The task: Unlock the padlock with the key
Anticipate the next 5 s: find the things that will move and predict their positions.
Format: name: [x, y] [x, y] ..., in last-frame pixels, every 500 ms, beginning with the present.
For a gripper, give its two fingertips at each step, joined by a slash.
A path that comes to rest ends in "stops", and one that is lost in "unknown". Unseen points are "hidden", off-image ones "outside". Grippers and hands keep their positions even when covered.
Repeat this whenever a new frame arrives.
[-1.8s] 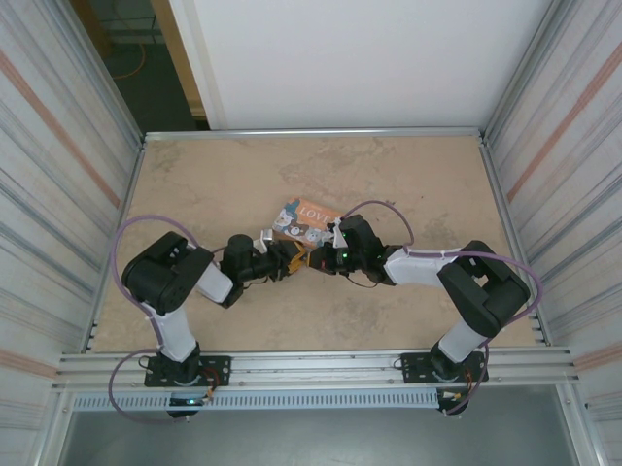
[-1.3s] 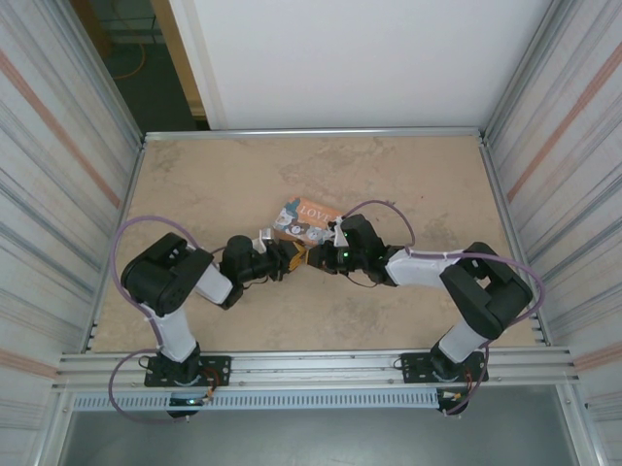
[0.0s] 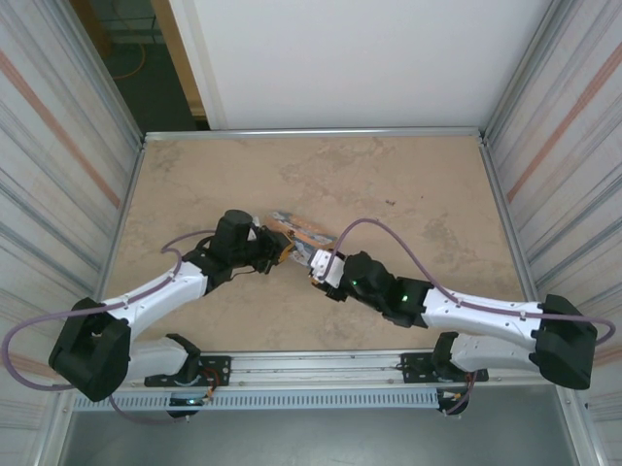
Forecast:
orange LOVE tin box: [299, 239] [299, 239] [299, 239] [299, 238] [299, 237] [299, 236] [300, 234] [302, 235] [303, 233] [308, 231] [313, 230]
small blue padlock: [294, 247] [294, 247] [294, 247] [294, 247] [295, 246] [295, 245] [296, 244] [299, 244] [302, 247] [310, 251] [319, 256]
small silver key: [297, 253] [297, 253] [297, 253] hidden hidden hidden hidden [303, 251] [306, 253] [315, 257] [324, 262]
robot's left gripper: [292, 248]/[293, 245] [292, 250]/[293, 248] [292, 250]/[293, 247] [293, 250]/[294, 247] [293, 249]/[295, 247] [293, 249]/[295, 246] [294, 248]/[295, 246] [297, 248]/[298, 245] [300, 250]/[301, 248] [305, 259]/[307, 256] [303, 264]/[309, 255]
robot's right gripper: [314, 272]/[322, 257] [308, 265]/[312, 254] [300, 260]/[302, 252] [298, 258]/[299, 252] [298, 255]/[299, 252] [298, 253]/[298, 253] [298, 253]/[298, 253] [301, 253]/[302, 252] [304, 255]/[304, 255] [310, 264]/[310, 264] [326, 262]/[327, 262]

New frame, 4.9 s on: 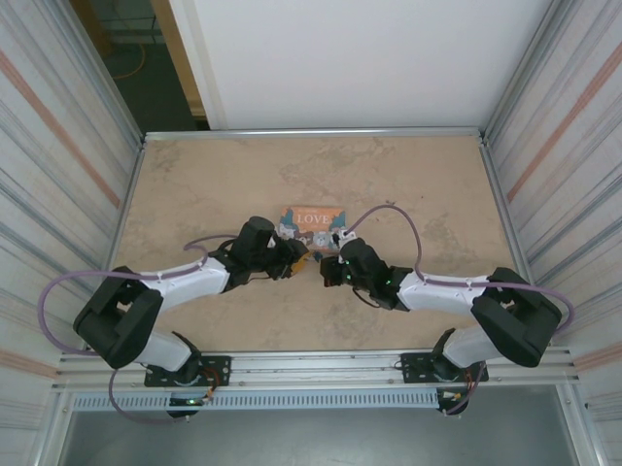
orange LOVE tin box: [312, 230] [318, 230] [324, 231] [327, 231] [327, 231] [326, 231] [324, 230] [323, 229] stops
small blue padlock: [317, 255] [326, 258] [335, 260] stops
small silver key: [323, 261] [330, 265] [336, 268] [336, 270] [331, 269] stops
robot's left gripper: [305, 262]/[310, 254] [288, 253]/[297, 245] [267, 241]/[278, 235] [258, 243]/[273, 236] [247, 235]/[267, 227] [272, 233]/[290, 226] [287, 237]/[301, 230] [289, 243]/[303, 237] [288, 249]/[302, 243] [283, 241]/[297, 236] [297, 222]/[301, 220]
robot's right gripper: [321, 262]/[322, 262] [338, 266]/[339, 266] [339, 271]/[339, 271] [339, 273]/[346, 275] [339, 258]/[361, 263] [333, 246]/[354, 251] [333, 242]/[354, 247] [330, 235]/[350, 239] [330, 227]/[351, 229] [345, 238]/[365, 238] [341, 245]/[354, 245]

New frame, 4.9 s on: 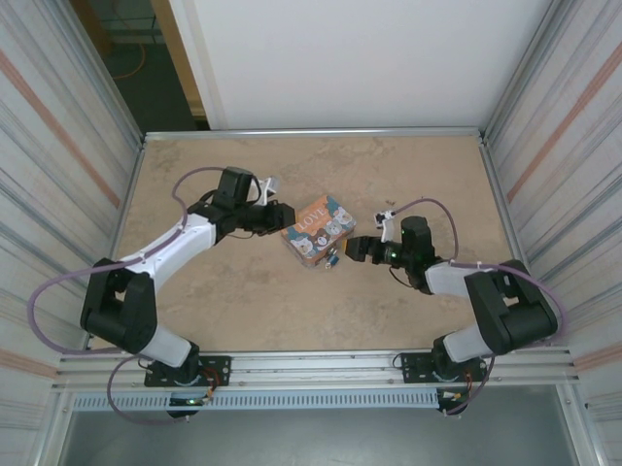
robot's left gripper: [294, 223]/[299, 221] [312, 221]/[313, 220] [312, 229]/[313, 229] stops
robot's right gripper: [342, 243]/[356, 243] [333, 247]/[345, 246] [325, 248]/[337, 246] [324, 251]/[333, 249] [326, 255]/[332, 253] [329, 257]/[332, 256] [331, 256]/[332, 256] [325, 250]/[328, 249] [325, 251]/[333, 249] [321, 250]/[331, 248] [319, 252]/[326, 250]

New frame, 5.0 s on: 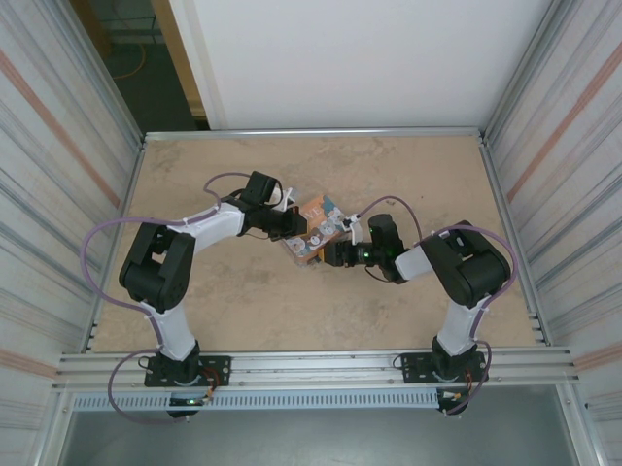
small blue padlock: [324, 258] [327, 262] [326, 264] [325, 266] [325, 268] [325, 268] [325, 268] [327, 261] [331, 251] [337, 243] [341, 246]
small silver key: [317, 264] [322, 267] [321, 270] [320, 274] [319, 276] [317, 275] [320, 275] [321, 267] [325, 257] [331, 249] [336, 252]
robot's right gripper: [318, 252]/[326, 250] [320, 256]/[325, 254] [320, 257]/[324, 255] [320, 257]/[324, 255] [322, 258]/[324, 257] [325, 258]/[326, 258] [327, 257]/[327, 257] [330, 250]/[330, 250] [333, 244]/[333, 244] [342, 235]/[342, 235] [349, 235]/[350, 235]

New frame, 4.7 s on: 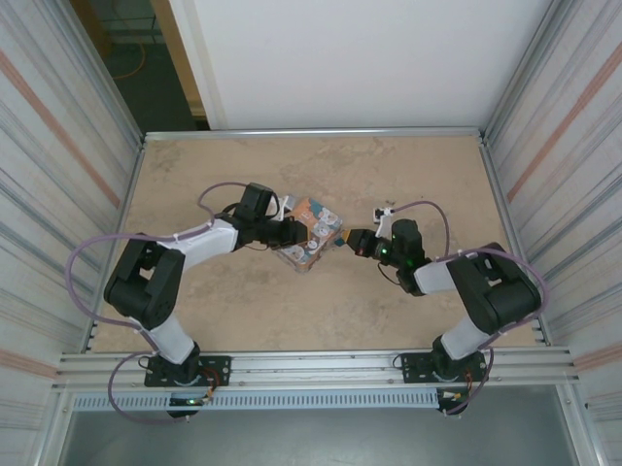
small blue padlock: [339, 242] [343, 248] [347, 261] [353, 286] [358, 312] [353, 319] [347, 321] stops
small silver key: [333, 248] [338, 255] [343, 269] [351, 295] [357, 321] [352, 329] [346, 331] stops
robot's left gripper: [307, 240]/[310, 238] [293, 233]/[301, 231] [262, 237]/[274, 237] [237, 246]/[257, 247] [231, 248]/[253, 248] [230, 250]/[252, 250] [228, 252]/[250, 251] [227, 252]/[250, 251] [226, 252]/[249, 251] [224, 251]/[248, 250] [211, 245]/[237, 241]
robot's right gripper: [345, 233]/[345, 233] [349, 235]/[349, 235] [346, 251]/[347, 251] [355, 276]/[355, 276] [357, 301]/[357, 301] [351, 309]/[351, 309] [342, 312]/[343, 312] [340, 312]/[342, 312] [340, 311]/[347, 310] [342, 301]/[353, 300] [368, 266]/[385, 266]

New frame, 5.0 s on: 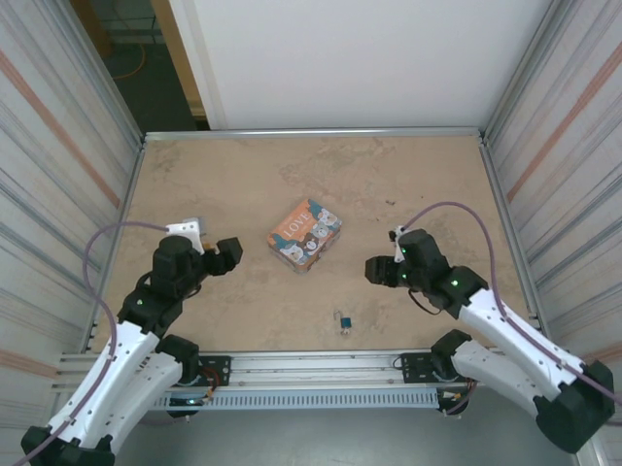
robot's left gripper: [211, 245]/[237, 241] [192, 233]/[225, 225] [171, 227]/[205, 214] [170, 225]/[205, 214] [171, 223]/[206, 215] [178, 224]/[212, 218] [183, 223]/[218, 222] [181, 223]/[216, 222] [178, 228]/[211, 225] [181, 215]/[214, 214] [186, 219]/[219, 218]
robot's right gripper: [368, 266]/[386, 265] [406, 250]/[434, 254] [416, 235]/[451, 239] [412, 222]/[444, 225] [411, 220]/[442, 220] stops

